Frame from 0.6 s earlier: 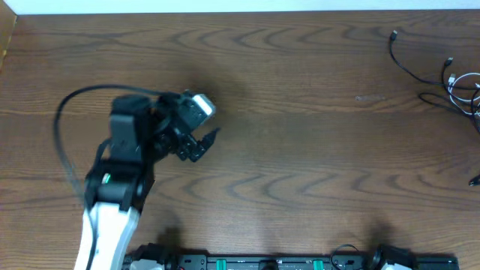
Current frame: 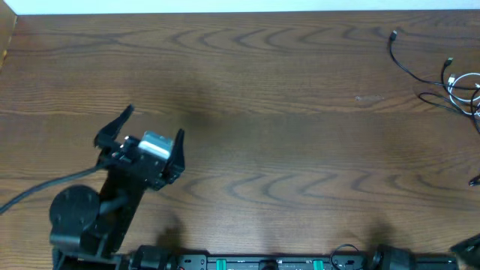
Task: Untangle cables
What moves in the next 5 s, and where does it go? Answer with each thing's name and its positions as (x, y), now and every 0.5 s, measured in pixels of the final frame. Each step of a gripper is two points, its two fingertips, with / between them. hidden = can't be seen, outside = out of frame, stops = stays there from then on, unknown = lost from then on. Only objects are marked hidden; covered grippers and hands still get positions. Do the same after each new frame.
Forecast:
robot's left gripper: (134, 108)/(180, 131) (128, 110)/(176, 131) (128, 110)/(176, 131) (128, 110)/(176, 131) (127, 110)/(176, 131) (128, 110)/(176, 131) (128, 110)/(176, 131) (128, 110)/(176, 131) (125, 107)/(175, 128) (126, 107)/(178, 129) (145, 127)/(189, 154)
robot's right gripper: outside (422, 197)/(467, 219) (390, 157)/(443, 156) (378, 164)/(419, 171) (357, 164)/(399, 154) (335, 178)/(370, 154) (337, 177)/(372, 153) (320, 188)/(349, 157) stops

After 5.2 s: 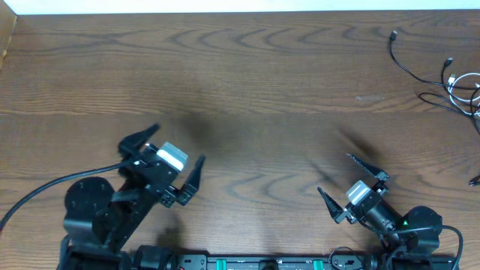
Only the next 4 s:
robot's left gripper: (164, 125)/(204, 157) (201, 129)/(231, 162) (176, 135)/(213, 156) (155, 146)/(193, 159) (150, 146)/(189, 157) stops

